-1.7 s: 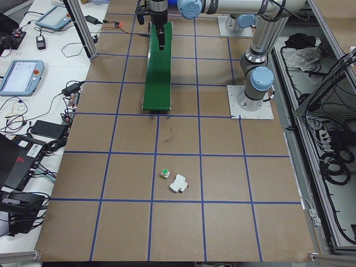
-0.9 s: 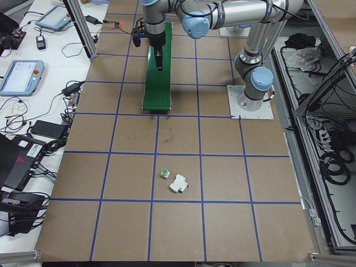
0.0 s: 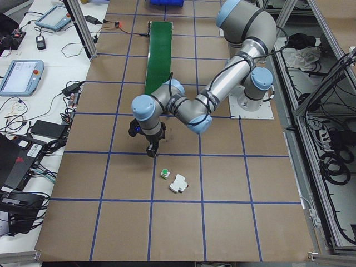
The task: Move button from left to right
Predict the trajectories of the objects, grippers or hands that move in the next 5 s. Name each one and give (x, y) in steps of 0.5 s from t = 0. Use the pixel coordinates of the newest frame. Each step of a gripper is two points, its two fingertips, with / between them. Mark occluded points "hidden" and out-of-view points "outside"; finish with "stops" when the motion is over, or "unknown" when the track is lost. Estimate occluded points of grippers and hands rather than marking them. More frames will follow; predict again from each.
green push button: (165, 174) (165, 174) (165, 174) (165, 169) (165, 151) (155, 106) (154, 95) (154, 89) (154, 84) (155, 79) (156, 75)
right gripper: (151, 157)/(153, 155) (153, 166)/(157, 163) (155, 174)/(161, 170) (157, 175)/(164, 171) (158, 156)/(164, 152) (153, 108)/(155, 104) (152, 97)/(154, 94) (152, 91)/(155, 90) (152, 86)/(156, 85) (153, 82)/(158, 81) (154, 77)/(159, 77)

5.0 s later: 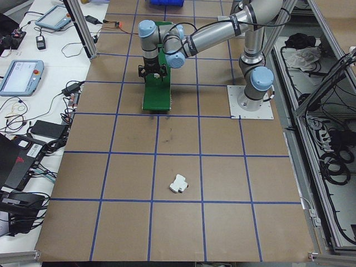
right gripper: (154, 77)/(159, 77) (154, 85)/(158, 84) (153, 94)/(156, 92) (153, 99)/(155, 96) (155, 69)/(156, 66) (158, 42)/(158, 39) (160, 41)/(160, 38) (162, 40)/(163, 37) stops

